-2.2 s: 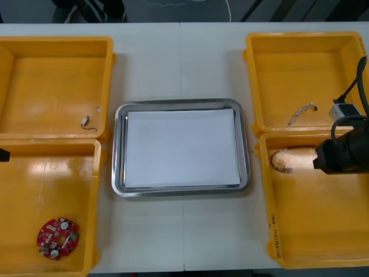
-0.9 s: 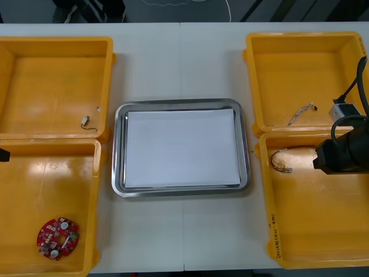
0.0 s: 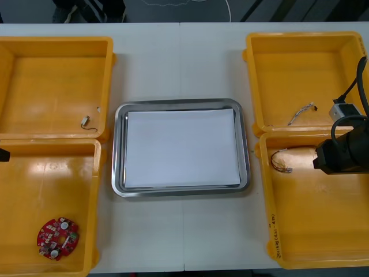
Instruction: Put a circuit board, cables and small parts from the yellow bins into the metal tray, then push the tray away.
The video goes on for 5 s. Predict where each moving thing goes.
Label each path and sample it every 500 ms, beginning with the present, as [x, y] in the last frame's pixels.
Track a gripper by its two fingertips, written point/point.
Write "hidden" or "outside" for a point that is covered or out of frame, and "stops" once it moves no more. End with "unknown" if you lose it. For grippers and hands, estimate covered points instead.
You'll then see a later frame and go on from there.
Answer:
robot's left gripper: [8, 156]/outside [8, 156]/outside [8, 156]/outside [10, 154]/outside [32, 180]/[11, 180] [49, 192]/[28, 192] [59, 204]/[38, 206] [63, 213]/[43, 212] [69, 220]/[49, 219] [73, 219]/[53, 218] [74, 221]/[54, 219]
robot's right gripper: [314, 167]/[335, 167] [314, 167]/[335, 167] [314, 167]/[335, 167] [318, 176]/[339, 176] [317, 172]/[337, 183] [309, 165]/[324, 182] [295, 158]/[305, 176] [283, 158]/[291, 176] [276, 164]/[283, 182] [273, 165]/[280, 183] [276, 172]/[276, 174]

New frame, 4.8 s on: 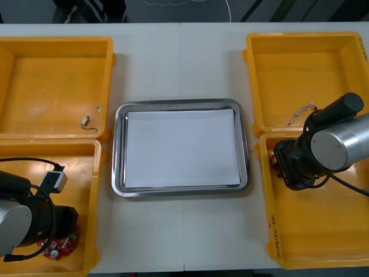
red round circuit board: [58, 238] [58, 238] [49, 233] [48, 233] [47, 233] [47, 233] [46, 233] [46, 233] [46, 233] [45, 229] [43, 217]
long multicoloured cable: [292, 157] [291, 159] [304, 162] [321, 177] [328, 187] [330, 187] stops
robot's left gripper: [74, 221]/[54, 219] [71, 221]/[57, 220] [64, 220]/[62, 220] [71, 220]/[55, 219] [71, 219]/[53, 217] [64, 228]/[46, 227] [65, 227]/[47, 226] [68, 228]/[51, 228] [63, 229]/[56, 229] [62, 229]/[56, 229] [55, 216]/[48, 215]
robot's right gripper: [275, 169]/[278, 177] [278, 173]/[279, 176] [297, 177]/[299, 180] [335, 197]/[337, 200] [336, 210]/[338, 213] [339, 207]/[341, 209] [337, 205]/[343, 212] [332, 204]/[350, 217] [336, 196]/[357, 200] [320, 193]/[338, 194] [313, 194]/[331, 195]

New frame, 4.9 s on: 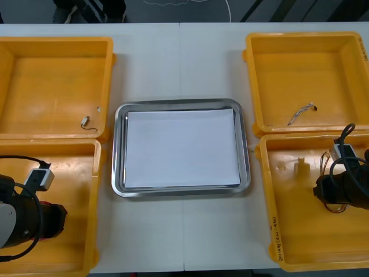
red round circuit board: [43, 221] [44, 203] [45, 202] [45, 201] [46, 200] [47, 200] [47, 200] [48, 200] [50, 199] [40, 194] [23, 184]
long multicoloured cable: [331, 187] [331, 187] [332, 187] [333, 186] [331, 184] [318, 174] [296, 169] [285, 168] [281, 167] stops
robot's left gripper: [56, 219]/[50, 219] [58, 201]/[52, 200] [63, 197]/[49, 197] [61, 197]/[41, 198] [61, 204]/[41, 206] [68, 209]/[48, 212] [71, 206]/[51, 209] [70, 206]/[53, 208] [63, 207]/[60, 207] [55, 207]/[52, 208] [34, 200]/[31, 200]
robot's right gripper: [314, 194]/[332, 194] [312, 194]/[330, 194] [320, 190]/[322, 190] [321, 189]/[322, 189] [325, 189]/[325, 189] [312, 176]/[313, 176] [288, 170]/[289, 170] [274, 172]/[274, 172] [274, 168]/[274, 168] stops

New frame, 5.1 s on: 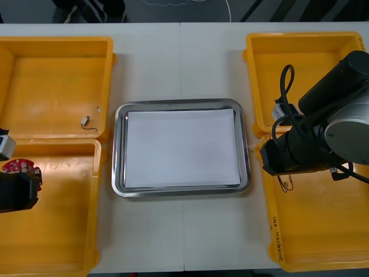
red round circuit board: [20, 179] [41, 151] [68, 134] [93, 131] [113, 138] [133, 150] [142, 163] [146, 169] stops
robot's left gripper: [33, 192]/[29, 193] [46, 156]/[43, 157] [88, 143]/[85, 144] [109, 139]/[106, 140] [126, 145]/[123, 146] [143, 162]/[140, 163] [149, 177]/[147, 177] [157, 180]/[154, 180] [162, 181]/[151, 181] [165, 175]/[146, 175] [166, 150]/[146, 151]

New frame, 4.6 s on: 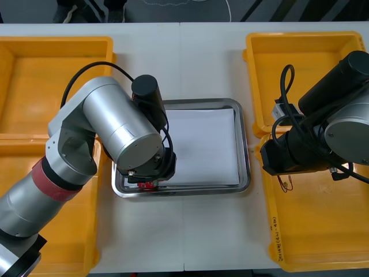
long multicoloured cable: [280, 166] [276, 166] [273, 165] [249, 158] [223, 154] [205, 158] [201, 161] [198, 163] stops
robot's left gripper: [164, 172]/[145, 171] [162, 144]/[142, 145] [117, 119]/[97, 122] [85, 110]/[64, 116] [65, 118]/[44, 120] [61, 115]/[41, 119] [70, 106]/[51, 110] [81, 108]/[63, 111] [86, 113]/[68, 114] [92, 119]/[76, 118] [92, 121]/[77, 120]
robot's right gripper: [273, 168]/[274, 168] [273, 168]/[274, 168] [265, 168]/[266, 167] [244, 162]/[244, 162] [219, 155]/[220, 155] [206, 160]/[207, 159] [202, 166]/[202, 166] [199, 166]/[199, 165] [197, 175]/[198, 158] [194, 171]/[195, 153] [208, 151]/[211, 135]

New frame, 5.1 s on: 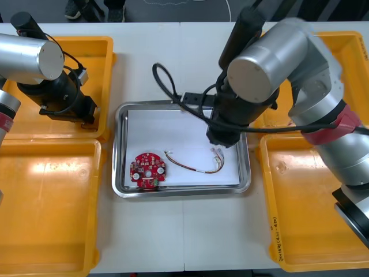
small silver part with wire: [87, 123] [87, 123] [82, 118] [77, 113] [69, 105] [76, 93] [104, 91] [127, 102] [146, 119] [154, 131] [154, 134]
robot's left gripper: [92, 121]/[77, 120] [93, 122]/[78, 120] [86, 121]/[83, 121] [84, 118]/[80, 118] [68, 103]/[63, 103] [66, 88]/[62, 89] [103, 87]/[98, 88] [129, 103]/[125, 103] [147, 120]/[143, 120] [151, 131]/[146, 132] [151, 129]/[147, 129]
robot's right gripper: [214, 143]/[218, 126] [243, 114]/[253, 100] [281, 96]/[294, 85] [300, 93]/[315, 85] [309, 90]/[326, 88] [312, 97]/[329, 102] [306, 92]/[322, 100] [297, 95]/[312, 105] [294, 100]/[308, 110] [287, 108]/[301, 118] [285, 114]/[298, 123]

